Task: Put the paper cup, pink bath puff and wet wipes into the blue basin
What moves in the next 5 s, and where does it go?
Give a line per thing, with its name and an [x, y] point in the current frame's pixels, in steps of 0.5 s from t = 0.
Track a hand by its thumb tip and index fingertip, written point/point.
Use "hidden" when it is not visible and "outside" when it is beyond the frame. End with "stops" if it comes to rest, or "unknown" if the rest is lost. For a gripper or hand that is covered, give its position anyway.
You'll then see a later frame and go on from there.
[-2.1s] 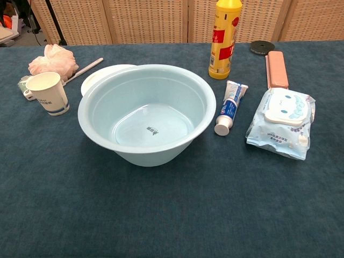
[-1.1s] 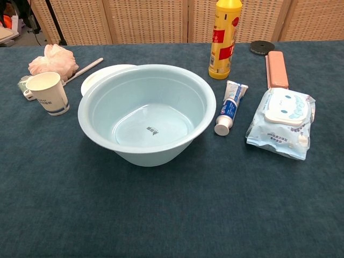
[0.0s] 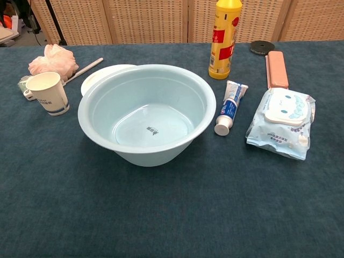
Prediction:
white paper cup: [49, 94] [49, 94] [49, 94] [49, 94] [49, 94] [48, 90] [53, 64] [97, 52] [140, 89] [153, 115] [150, 115]
left robot hand: outside outside outside [13, 98]/[46, 55] [26, 107]/[55, 69] [36, 98]/[53, 70] [41, 72]/[59, 42] [82, 60]/[107, 25] [118, 87]/[148, 54] [97, 83]/[132, 39] [41, 75]/[78, 25]

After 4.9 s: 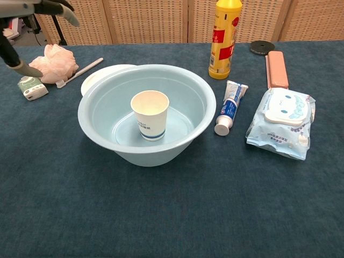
pink bath puff: [54, 65] [54, 65] [54, 65] [54, 65] [54, 65] [54, 65] [59, 66] [62, 67] [59, 40] [87, 21] [107, 27]
left robot hand: [41, 75]/[78, 25] outside outside outside [1, 59]/[23, 26] [20, 74]/[38, 43] [42, 80]/[57, 52] [48, 72]/[58, 52] [40, 42]/[51, 23] [70, 21]/[78, 0] [82, 23]/[92, 0]

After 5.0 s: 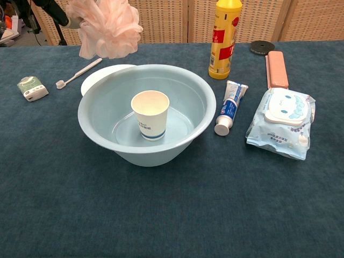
white paper cup: [150, 115] [154, 118] [163, 126] stops
pink bath puff: [107, 27] [114, 55] [131, 92] [129, 104] stops
left robot hand: [82, 23]/[92, 0] [86, 41]/[103, 10] [91, 53]/[118, 5] [33, 68]/[58, 11] outside outside outside outside outside [0, 91]/[5, 47] [0, 91]/[6, 47]
right robot hand: outside outside outside outside outside [343, 121]/[314, 65] [329, 138]/[286, 83] [308, 146]/[258, 94] [290, 149]/[241, 101] [284, 145]/[251, 114] [290, 140]/[260, 112]

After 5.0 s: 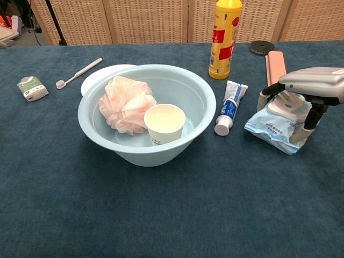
pink bath puff: [127, 105] [127, 105] [127, 105] [127, 105] [127, 105] [127, 105] [135, 95] [131, 105] stops
light blue wet wipes pack: [284, 119] [293, 105] [298, 92] [294, 74] [251, 53] [192, 44] [171, 96] [168, 92] stops
right robot hand: [290, 140]/[260, 112] [299, 123]/[270, 94] [304, 108]/[277, 79] [300, 92]/[272, 60] [261, 71]/[227, 34] [205, 63]/[166, 15] [204, 64]/[150, 9] [229, 59]/[181, 5] outside outside outside

